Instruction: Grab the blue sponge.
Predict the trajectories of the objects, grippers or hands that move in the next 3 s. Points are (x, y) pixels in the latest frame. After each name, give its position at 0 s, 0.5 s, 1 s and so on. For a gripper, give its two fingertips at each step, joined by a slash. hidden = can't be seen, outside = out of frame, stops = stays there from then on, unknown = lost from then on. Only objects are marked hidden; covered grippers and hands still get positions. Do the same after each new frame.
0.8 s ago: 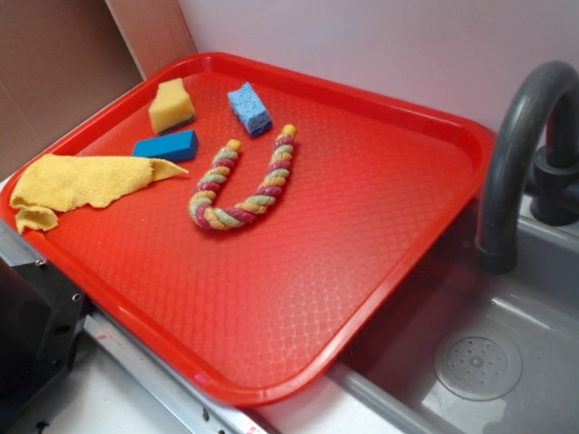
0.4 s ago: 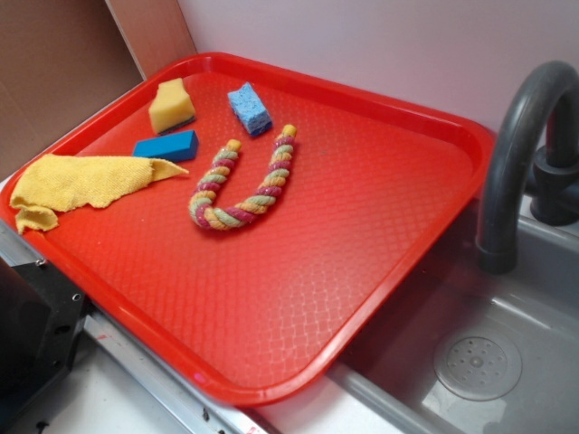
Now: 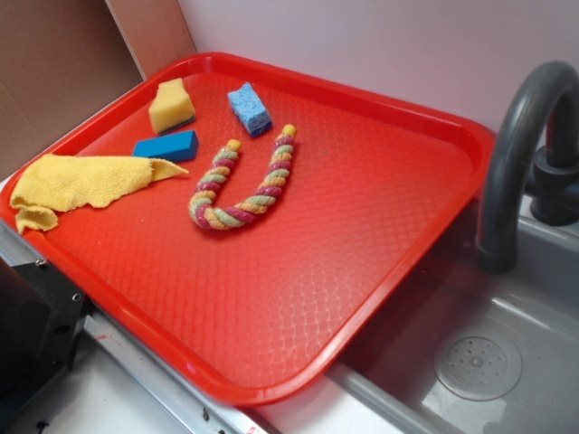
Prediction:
robot's right gripper: outside (19, 21)/outside (114, 41)/(174, 1) (183, 65)/(237, 34) (225, 102)/(279, 75) (236, 131)/(291, 110) (247, 129)/(287, 114)

